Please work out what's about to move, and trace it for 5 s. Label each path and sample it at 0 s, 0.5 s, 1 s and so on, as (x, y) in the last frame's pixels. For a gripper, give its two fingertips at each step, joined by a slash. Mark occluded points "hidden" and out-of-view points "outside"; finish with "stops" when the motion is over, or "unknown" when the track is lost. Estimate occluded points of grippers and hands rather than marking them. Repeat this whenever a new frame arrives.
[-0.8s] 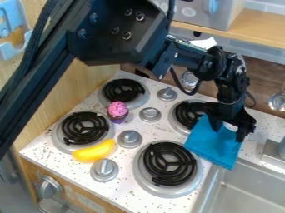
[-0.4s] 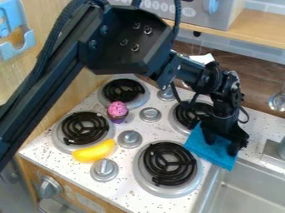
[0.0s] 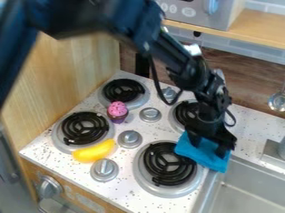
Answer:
yellow toy banana: (94, 152) (94, 152) (94, 152) (94, 152) (94, 152) (94, 152) (94, 152) (96, 152) (101, 151) (109, 145) (118, 137)
black robot gripper: (195, 146)/(220, 157) (169, 137)/(196, 146) (133, 144)/(163, 149) (101, 154)/(128, 147) (84, 159)/(105, 141) (84, 160)/(101, 141) (87, 160)/(98, 141) (87, 165)/(93, 145) (90, 165)/(98, 146) (96, 157)/(104, 140) (103, 149)/(110, 132)

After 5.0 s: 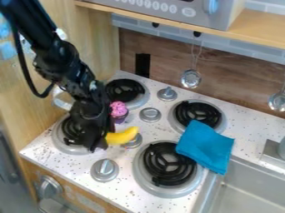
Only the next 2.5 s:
yellow toy banana: (118, 137) (126, 134) (141, 139) (158, 132) (162, 129) (164, 129)
black robot gripper: (103, 149)/(110, 132) (112, 147)/(118, 130) (127, 151)/(133, 134) (144, 145)/(150, 128) (148, 141)/(156, 124) (149, 140)/(161, 123)

